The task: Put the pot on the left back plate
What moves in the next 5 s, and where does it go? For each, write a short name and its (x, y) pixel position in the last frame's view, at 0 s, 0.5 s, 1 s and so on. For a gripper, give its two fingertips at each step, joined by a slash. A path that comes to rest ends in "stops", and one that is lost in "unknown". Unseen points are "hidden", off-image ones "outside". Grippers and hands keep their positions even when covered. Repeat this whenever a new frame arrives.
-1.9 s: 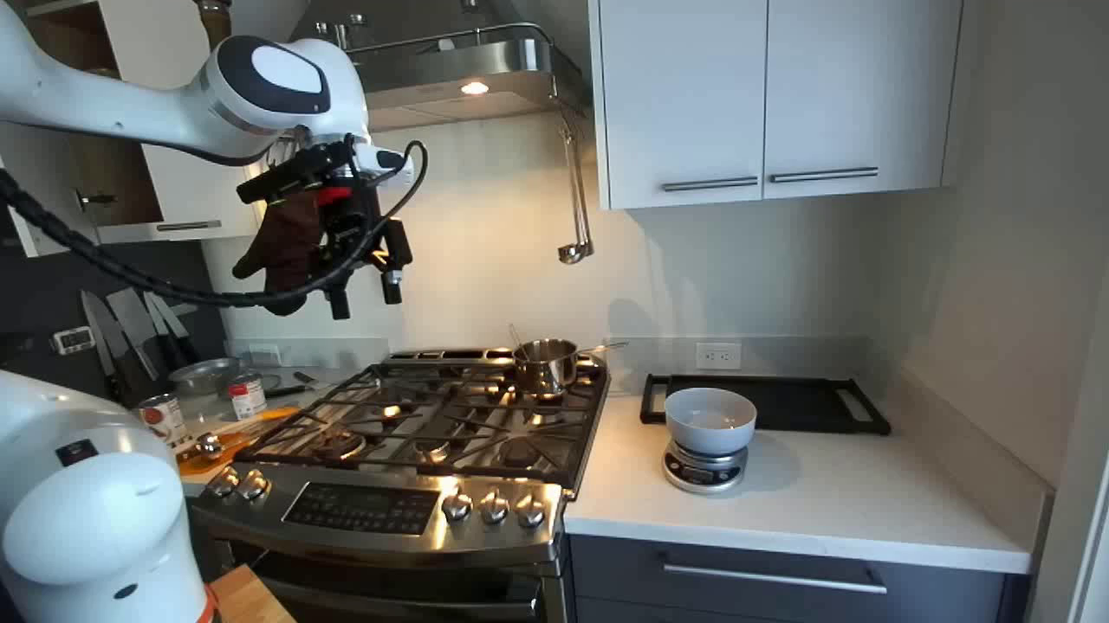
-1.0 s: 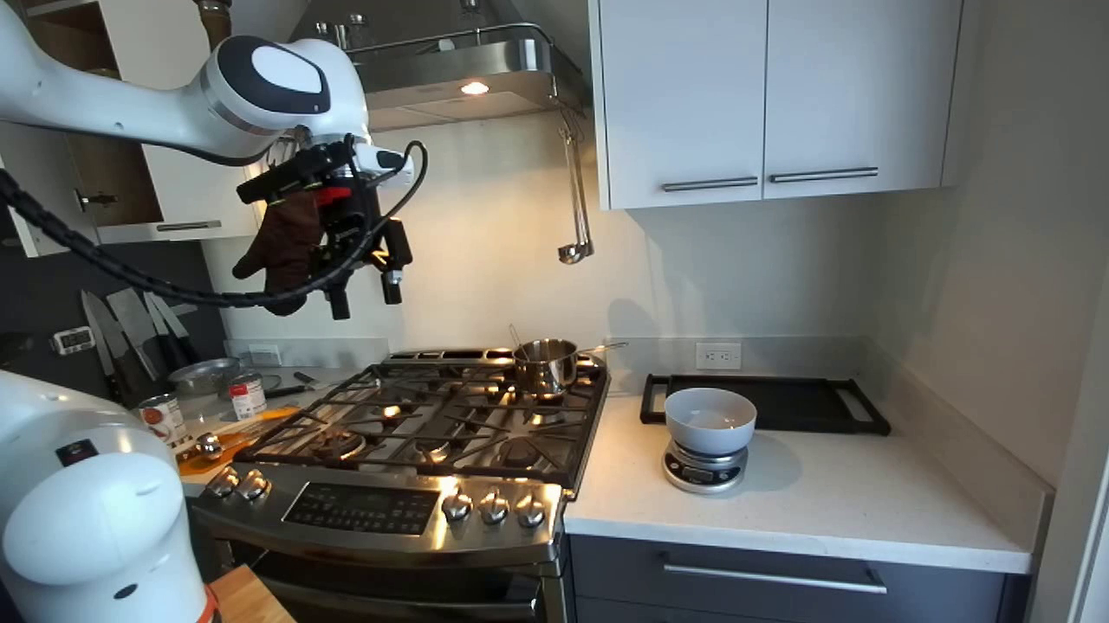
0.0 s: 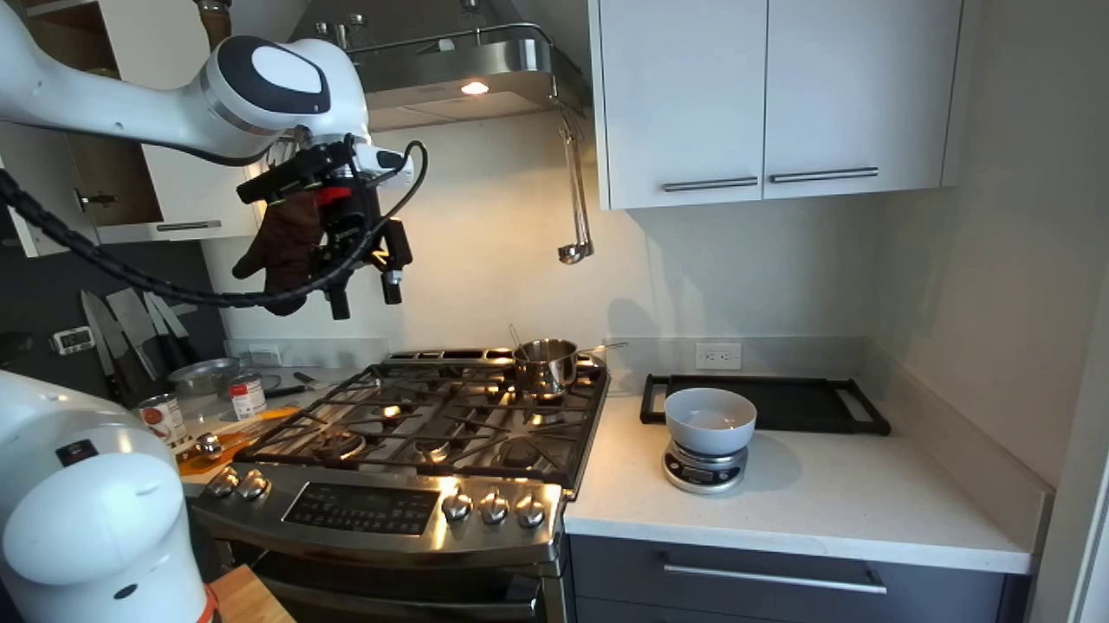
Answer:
gripper: (396, 304)/(347, 319) (419, 292)/(369, 309) (458, 285)/(414, 301) (489, 292)/(449, 309) (503, 300)/(468, 316) (505, 302)/(471, 318) (507, 299)/(474, 316) (524, 317)/(495, 333) (524, 333)/(496, 348) (527, 346)/(499, 360) (526, 354)/(499, 368)

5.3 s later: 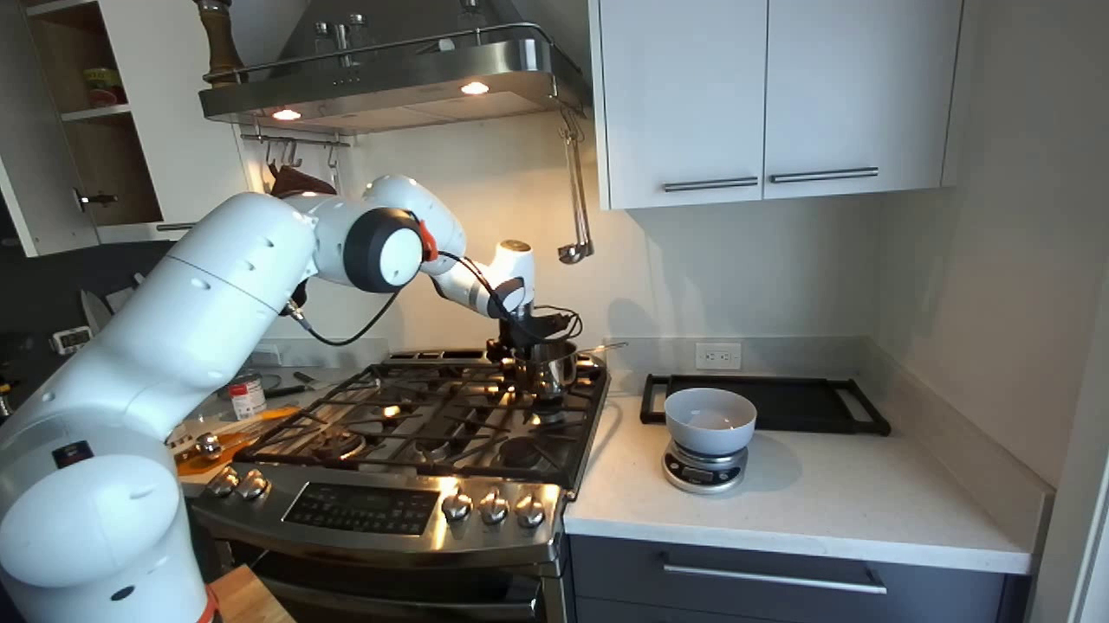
steel saucepan: (544, 363) (545, 363) (546, 363) (529, 354) (503, 346) (462, 344) (424, 350) (405, 358) (376, 369) (334, 379) (325, 387)
gripper: (526, 359)/(502, 371) (525, 370)/(516, 374) (522, 373)/(520, 374) (511, 368)/(510, 369) (482, 351)/(480, 352) (443, 355)/(442, 356) (407, 361)/(407, 362) (404, 362)/(404, 364) (372, 382)/(372, 383) (330, 390)/(330, 392) (318, 402)/(318, 403)

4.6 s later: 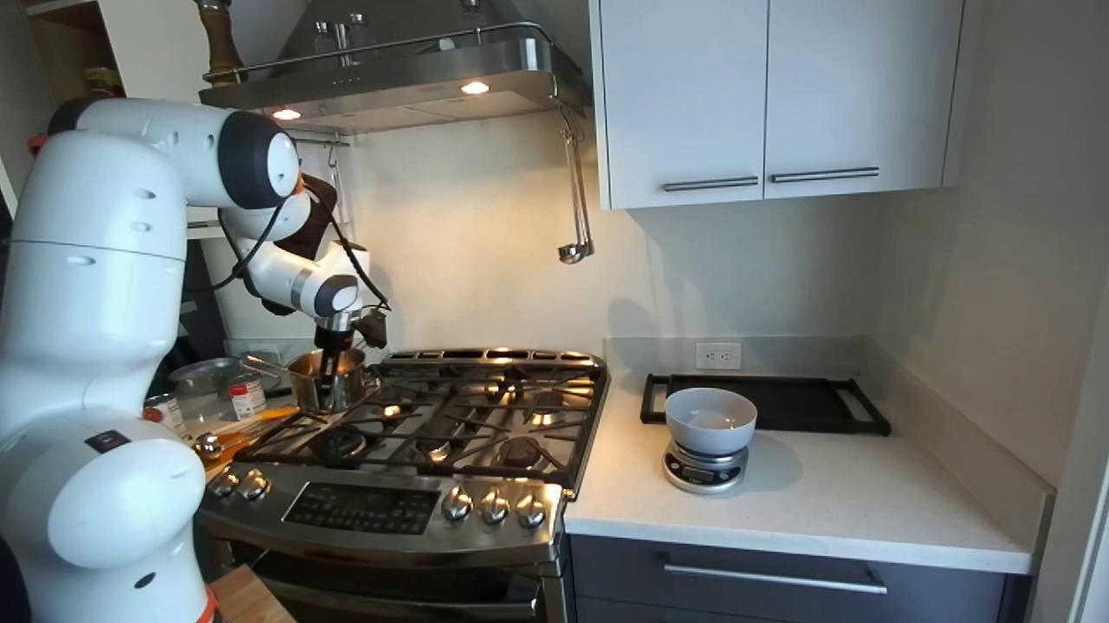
gripper: (325, 393)/(325, 394) (319, 403)/(318, 404) (326, 408)/(326, 409) (326, 405)/(326, 406) (326, 409)/(326, 410) (327, 411)/(328, 412) (327, 403)/(328, 409) (326, 377)/(329, 393) (329, 353)/(318, 372) (332, 347)/(303, 363) (325, 335)/(281, 345)

